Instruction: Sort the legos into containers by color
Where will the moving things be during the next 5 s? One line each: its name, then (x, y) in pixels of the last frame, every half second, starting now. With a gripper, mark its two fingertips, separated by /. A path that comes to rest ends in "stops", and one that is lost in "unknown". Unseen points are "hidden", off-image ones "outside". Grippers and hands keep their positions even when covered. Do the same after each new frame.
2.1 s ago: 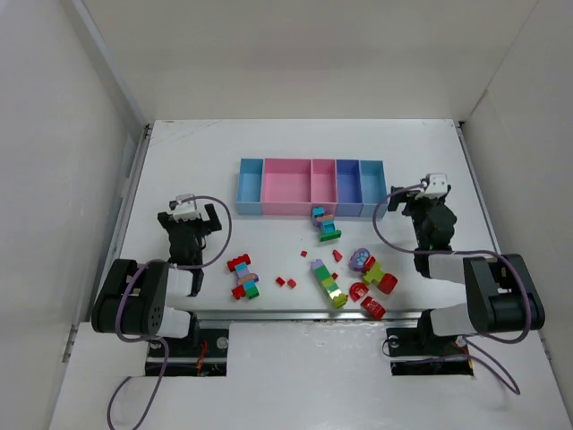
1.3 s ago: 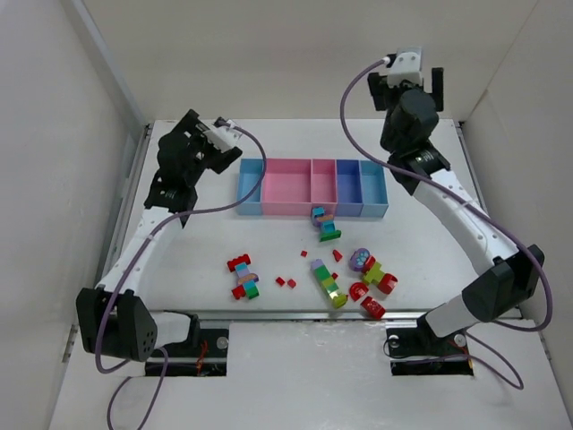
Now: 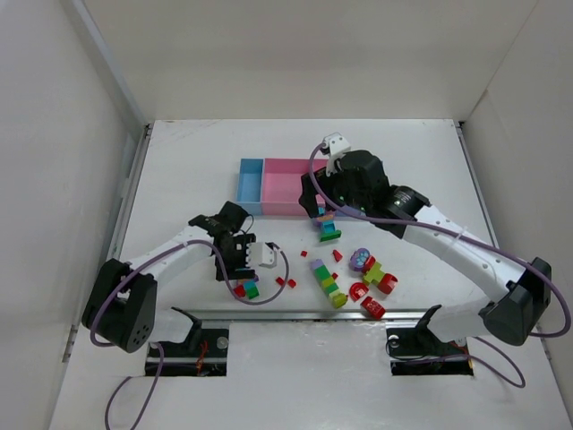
long red brick: hidden hidden hidden hidden hidden hidden (277, 157) (283, 178) (277, 190) stops
teal brick: hidden hidden (258, 218) (276, 177) hidden hidden (296, 175) (312, 167) hidden (306, 165) (302, 169)
lavender square brick: hidden (246, 271) (261, 222) (280, 182) (288, 176) (291, 180) (301, 181) (318, 173) (319, 172) (311, 172) (307, 176)
purple piece with orange pattern: (248, 279) (250, 276) (265, 227) (284, 186) (292, 180) (295, 185) (305, 186) (322, 179) (323, 178) (316, 177) (312, 182)
teal brick: (250, 286) (251, 283) (268, 234) (289, 192) (297, 186) (299, 192) (309, 193) (326, 186) (327, 185) (320, 184) (317, 189)
green brick: (252, 292) (252, 290) (272, 240) (293, 198) (301, 191) (303, 197) (313, 199) (329, 192) (329, 191) (322, 190) (320, 194)
robot's left gripper: (234, 257)/(232, 278) (235, 259)/(235, 267) (245, 211)/(248, 218) (265, 164)/(269, 171) (272, 164)/(276, 172) (271, 163)/(276, 170) (257, 161)/(263, 165) (281, 178)/(286, 183) (282, 178)/(295, 192) (296, 168)/(302, 192) (300, 172)/(301, 189)
robot's right gripper: (300, 199)/(328, 185) (299, 198)/(327, 185) (299, 175)/(324, 161) (294, 171)/(309, 158) (284, 171)/(295, 162) (282, 170)/(285, 167) (297, 182)/(302, 180) (317, 162)/(323, 160) (320, 165)/(327, 163) (300, 161)/(306, 158) (300, 168)/(305, 163)

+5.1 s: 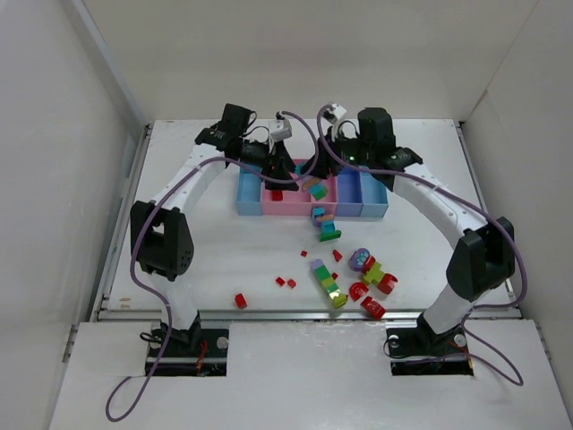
teal brick: (301, 169) (297, 178) (296, 181) (296, 182) (296, 183) (297, 185) (297, 186) (296, 186) (296, 184) (297, 183) (292, 175)
lavender square brick: (306, 176) (303, 187) (303, 190) (303, 191) (303, 192) hidden hidden hidden hidden hidden hidden
purple piece with orange pattern: (312, 183) (309, 193) (309, 196) (309, 196) (308, 198) stops
teal brick: (316, 190) (315, 198) (315, 201) (315, 202) (314, 204) (311, 207) stops
green brick: (320, 194) (319, 203) (319, 206) (319, 207) (317, 209) (313, 212) stops
robot's left gripper: (299, 172)/(300, 188) (298, 174)/(298, 186) (296, 182)/(296, 190) (296, 183)/(296, 190) (296, 183)/(296, 190) (297, 184)/(296, 191) (296, 184)/(295, 191) (296, 181)/(294, 194) (297, 184)/(296, 190) (296, 181)/(295, 187) (293, 176)/(293, 182)
robot's right gripper: (301, 170)/(306, 164) (296, 181)/(301, 175) (296, 185)/(300, 178) (296, 185)/(300, 179) (296, 186)/(300, 179) (299, 191)/(305, 181) (297, 197)/(300, 190) stops

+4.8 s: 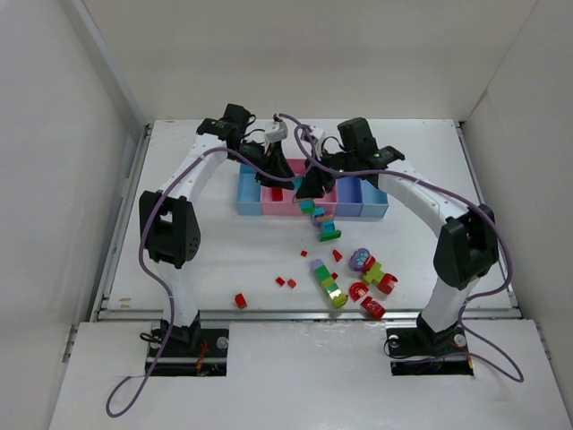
teal brick: (297, 182) (284, 164) hidden (251, 189) stops
lavender square brick: hidden hidden hidden hidden (316, 159) (317, 137) (315, 134) (313, 131) (301, 138) (298, 141) (296, 146)
purple piece with orange pattern: (303, 198) (311, 203) (313, 202) (314, 200) (319, 168) (314, 146) (312, 142) (310, 138) (299, 145) (296, 148) (294, 153)
teal brick: (306, 204) (312, 210) (315, 208) (316, 207) (320, 178) (318, 155) (316, 153) (314, 151) (305, 158) (301, 161) (300, 166)
green brick: (307, 210) (314, 215) (316, 214) (317, 212) (320, 183) (318, 162) (316, 159) (314, 156) (305, 163) (302, 166) (300, 171)
robot's left gripper: (296, 180)/(295, 186) (281, 163)/(282, 168) (248, 172)/(253, 177) (237, 168)/(256, 181) (244, 141)/(260, 166) (279, 127)/(281, 159) (233, 64)/(257, 97) (284, 138)/(290, 170) (301, 134)/(304, 165) (303, 157)/(302, 166) (301, 163)/(301, 172)
robot's right gripper: (297, 195)/(300, 188) (303, 200)/(306, 194) (306, 198)/(310, 193) (307, 196)/(311, 191) (311, 170)/(316, 164) (312, 144)/(317, 135) (313, 139)/(319, 131) (312, 132)/(317, 123) (296, 147)/(299, 138) (292, 150)/(295, 140) (289, 159)/(294, 146)

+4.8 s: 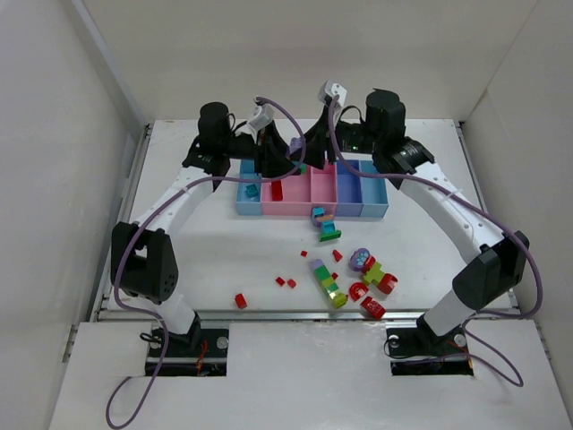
lavender square brick: (296, 144) (294, 148) (294, 151) (297, 149) (304, 148) (305, 147) (306, 149) (307, 150) (307, 151) stops
purple piece with orange pattern: (295, 151) (293, 155) (292, 158) (294, 157) (300, 156) (302, 155) (303, 157) (304, 159) (302, 158) stops
teal brick: (300, 165) (299, 169) (297, 171) (294, 170) (291, 173) (291, 190) (285, 215) (279, 239) stops
green brick: (301, 169) (300, 174) (298, 177) (294, 176) (291, 180) (289, 196) (281, 216) (273, 237) stops
robot's left gripper: (302, 162)/(301, 170) (301, 165)/(300, 174) (300, 168)/(300, 176) (295, 172)/(297, 180) (293, 173)/(294, 182) (292, 195)/(293, 205) (268, 229)/(265, 240) (276, 209)/(269, 239) (287, 142)/(289, 178) (302, 152)/(300, 179) (302, 160)/(301, 169)
robot's right gripper: (289, 156)/(294, 144) (291, 159)/(296, 146) (291, 158)/(294, 150) (293, 156)/(297, 149) (301, 151)/(307, 145) (302, 153)/(308, 147) (303, 154)/(309, 148) (303, 157)/(309, 151) (305, 157)/(308, 148) (296, 163)/(300, 154) (296, 162)/(299, 152)

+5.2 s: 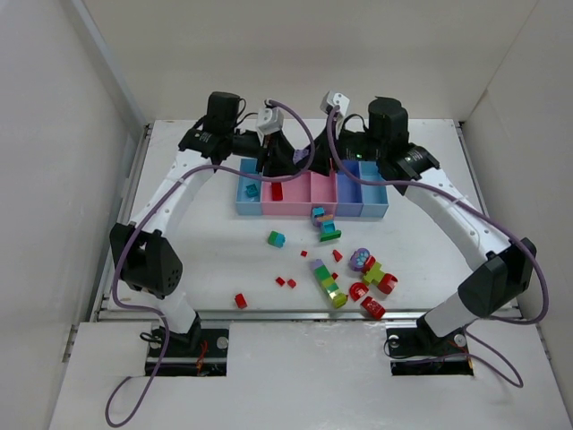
lavender square brick: (304, 153) (325, 121) hidden hidden (351, 184) stops
purple piece with orange pattern: (297, 157) (294, 176) (293, 169) (306, 173) (331, 171) (348, 169) (348, 180) (345, 196) stops
robot's left gripper: (302, 161)/(301, 170) (290, 177)/(292, 185) (289, 171)/(292, 178) (297, 175)/(300, 182) (318, 169)/(321, 176) (341, 168)/(346, 176) (340, 165)/(351, 181) (298, 197)/(296, 213) (274, 226)/(265, 243) (279, 233)/(276, 238) (286, 220)/(274, 243)
robot's right gripper: (297, 162)/(301, 152) (320, 128)/(326, 121) (347, 173)/(356, 174) (337, 175)/(360, 178) (358, 158)/(385, 163) (381, 157)/(409, 163) (380, 158)/(408, 163) (375, 156)/(404, 159) (361, 159)/(390, 159) stops

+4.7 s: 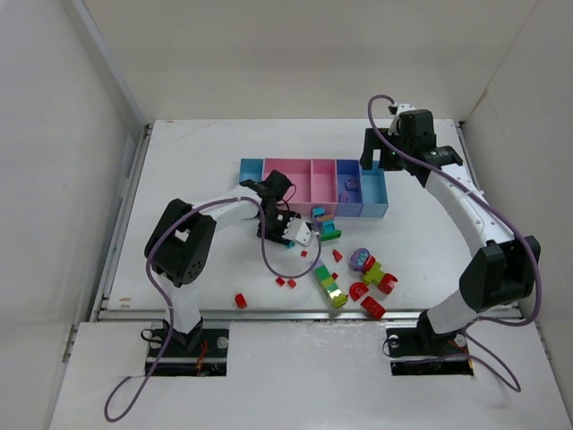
teal brick: (289, 243) (289, 243) (289, 244) hidden hidden hidden hidden (307, 173) (308, 165) (304, 164) (289, 158)
robot's left gripper: (281, 229)/(276, 240) (292, 221)/(276, 243) (293, 228)/(282, 239) (296, 228)/(279, 243) (295, 237)/(281, 246) (289, 234)/(281, 240) (304, 185)/(304, 195) (302, 171)/(305, 180) (301, 162)/(306, 170) (298, 162)/(303, 169) (248, 178)/(254, 183)
robot's right gripper: (362, 161)/(391, 161) (360, 160)/(389, 160) (361, 161)/(389, 159) (359, 161)/(388, 160) (355, 173)/(383, 171) (356, 174)/(385, 171) (348, 160)/(376, 158) (306, 158)/(324, 155) (299, 158)/(313, 157) (294, 159)/(300, 160) (297, 147)/(304, 150)

